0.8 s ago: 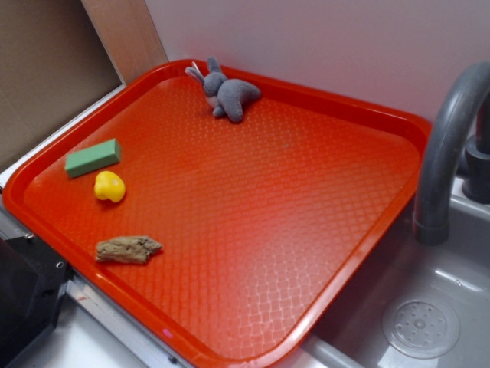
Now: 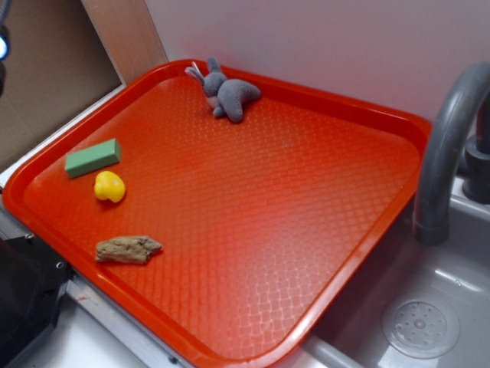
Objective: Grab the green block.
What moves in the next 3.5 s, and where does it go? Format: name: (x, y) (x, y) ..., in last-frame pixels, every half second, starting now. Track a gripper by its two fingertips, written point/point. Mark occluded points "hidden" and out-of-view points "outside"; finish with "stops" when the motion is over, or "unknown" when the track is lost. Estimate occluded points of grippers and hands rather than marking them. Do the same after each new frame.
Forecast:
green block: (93, 158) (93, 158) (93, 158) (93, 158) (87, 141) (78, 120) (70, 98) (47, 21)
yellow rubber duck: (109, 187) (109, 187) (109, 187) (109, 187) (106, 192) (103, 197) (99, 203) (99, 203)
robot's right gripper: outside/(1, 73) (48, 79)/(52, 104) (81, 103)/(86, 132) (97, 133)/(99, 162) (104, 143)/(105, 171) (104, 144)/(106, 168) (75, 76)/(97, 94) outside

